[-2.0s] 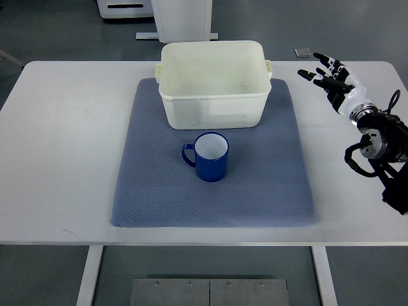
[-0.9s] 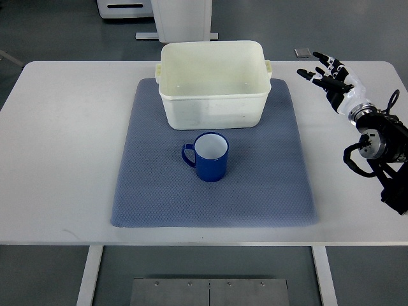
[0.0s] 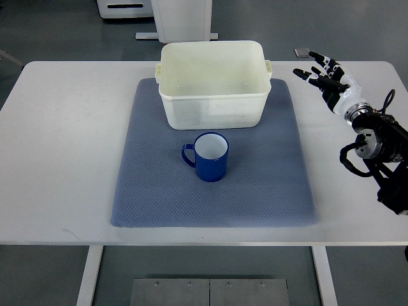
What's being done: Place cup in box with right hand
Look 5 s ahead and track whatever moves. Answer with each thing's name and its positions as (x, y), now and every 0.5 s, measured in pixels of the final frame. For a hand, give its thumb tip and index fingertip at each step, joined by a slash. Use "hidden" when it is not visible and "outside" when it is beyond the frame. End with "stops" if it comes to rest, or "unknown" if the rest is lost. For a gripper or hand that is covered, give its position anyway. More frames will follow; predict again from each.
right robot hand: (309, 80)/(309, 53) (294, 66)/(290, 29) (233, 76)/(237, 36) (209, 118)/(196, 71) (206, 147)/(189, 104) (208, 155)/(192, 115) (209, 159)/(196, 122) (209, 162)/(197, 126) (208, 164)/(197, 128) (205, 167)/(194, 131) (205, 171)/(195, 136)

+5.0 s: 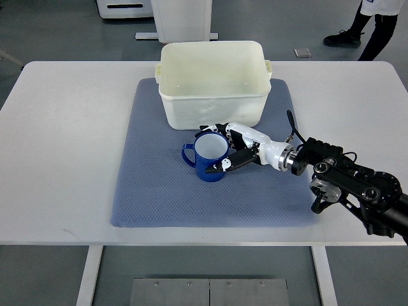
blue mug: (209, 157) (209, 157) (212, 142) (237, 77) (234, 65) (232, 53) (231, 54) (231, 67) (229, 85) (218, 90) (205, 92)
right robot hand: (205, 171)/(195, 136) (203, 169)/(194, 137) (205, 152)/(195, 121) (231, 87)/(218, 51) (224, 70)/(223, 38) (218, 54)/(228, 26) (216, 55)/(230, 28) (216, 65)/(228, 36) (217, 73)/(224, 41) (244, 68)/(248, 36) (277, 60)/(278, 29)

